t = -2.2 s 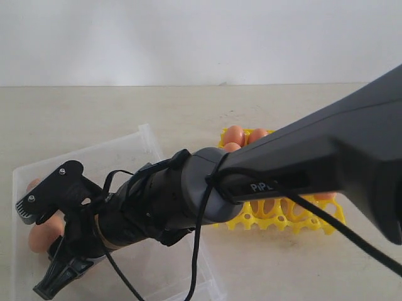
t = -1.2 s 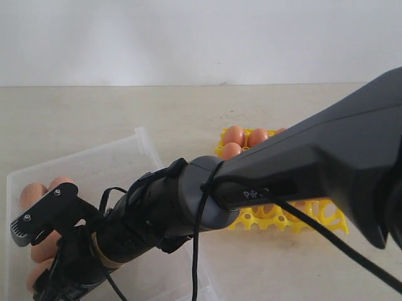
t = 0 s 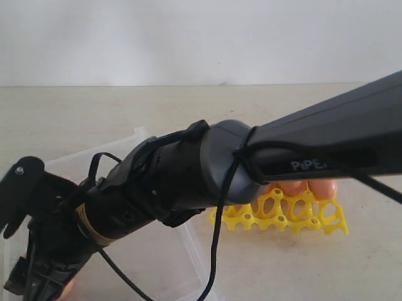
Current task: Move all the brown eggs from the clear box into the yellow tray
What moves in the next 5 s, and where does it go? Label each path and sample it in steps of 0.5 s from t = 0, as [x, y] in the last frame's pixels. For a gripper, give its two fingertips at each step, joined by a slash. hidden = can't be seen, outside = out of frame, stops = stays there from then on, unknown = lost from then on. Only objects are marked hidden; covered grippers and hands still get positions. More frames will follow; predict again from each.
brown egg: [56, 287] [45, 296] [43, 300] [43, 300] [43, 300] [43, 300] [43, 300] hidden hidden [28, 246] [89, 193]
brown egg: hidden [43, 267] [39, 270] [38, 271] [38, 271] [38, 272] [38, 276] hidden hidden [24, 270] [24, 270]
clear plastic box: [99, 230] [99, 230] [99, 230] [99, 230] [99, 230] [99, 230] [99, 230] [90, 231] stops
robot's right gripper: [12, 289]/[33, 245] outside/[11, 120] [264, 145]/[266, 139] [117, 223]/[129, 183] [12, 265]/[64, 250] [19, 291]/[68, 285] [23, 298]/[72, 293] outside outside [5, 249]/[42, 238] [68, 215]/[98, 190]

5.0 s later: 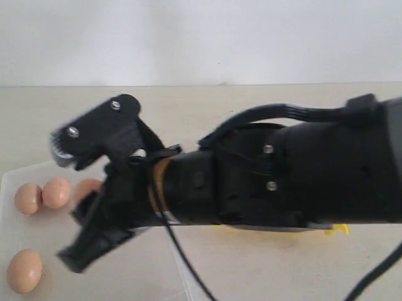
brown egg: [89, 193] [278, 86] hidden hidden hidden [322, 59] [232, 137] [236, 179] [233, 178] [230, 178] [228, 183]
robot's right gripper: [68, 215]/[98, 190] [267, 102]/[289, 84] outside outside outside [302, 44]/[314, 51] [218, 173]/[229, 161] [227, 192]/[240, 178] [219, 197]/[232, 183] [218, 189]/[231, 176] [217, 193]/[232, 177]

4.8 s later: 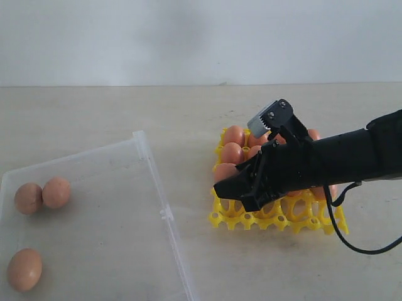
brown egg: [228, 178] [228, 194] [229, 201] stops
robot's right gripper: [218, 189]/[231, 176] [217, 200]/[233, 183] [185, 120]/[196, 108] [58, 201]/[61, 198] [40, 243]/[74, 226] [8, 247]/[46, 243] [16, 263]/[53, 260] [12, 262]/[48, 261] [7, 277]/[43, 275] [13, 262]/[48, 258] [13, 265]/[46, 261]

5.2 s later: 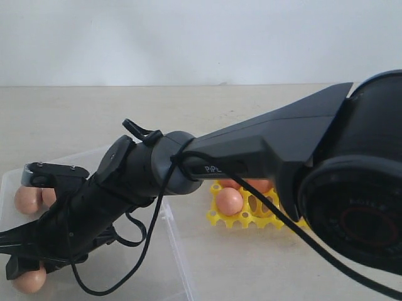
brown egg: [29, 275] [31, 245] [128, 172] [226, 99] [278, 101] [260, 174] [240, 185] [246, 182] [253, 192] [255, 197] [255, 198]
robot's right gripper: [13, 272]/[42, 268] [14, 245]/[44, 241] [46, 114]/[78, 104] outside [288, 119]/[321, 117] [246, 181]/[273, 168] [229, 196]/[250, 179] [232, 189]/[254, 177] [245, 200]/[266, 186] [246, 207]/[267, 193] [244, 209]/[270, 191]

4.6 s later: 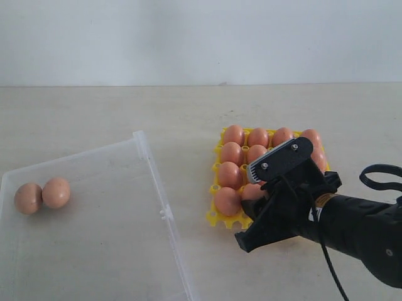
robot's right gripper: [246, 207]/[266, 193] [244, 210]/[270, 192] [240, 155]/[270, 137] [265, 166]/[266, 165] [273, 206]/[273, 205] [267, 219]/[267, 219] [261, 203]/[261, 203] [257, 168]/[257, 168] [64, 92]/[64, 92] outside [106, 211]/[106, 211]

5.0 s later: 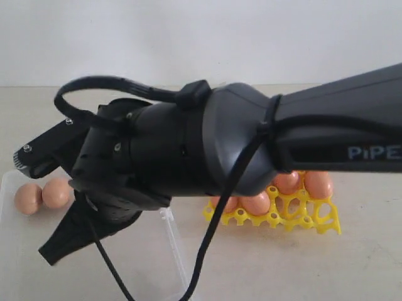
brown egg: [56, 193] [56, 193] [56, 193] [56, 193] [56, 193] [56, 193] [57, 192] [60, 191] [62, 187] hidden hidden
robot's right gripper: [106, 211]/[106, 211] [91, 243]/[92, 243] [38, 143]/[38, 142] [29, 168]/[59, 166] [50, 180]/[79, 175] [48, 179]/[77, 175] [43, 189]/[72, 185] [48, 189]/[75, 185] [49, 187]/[75, 183] [19, 160]/[50, 157] [142, 112]/[173, 103]

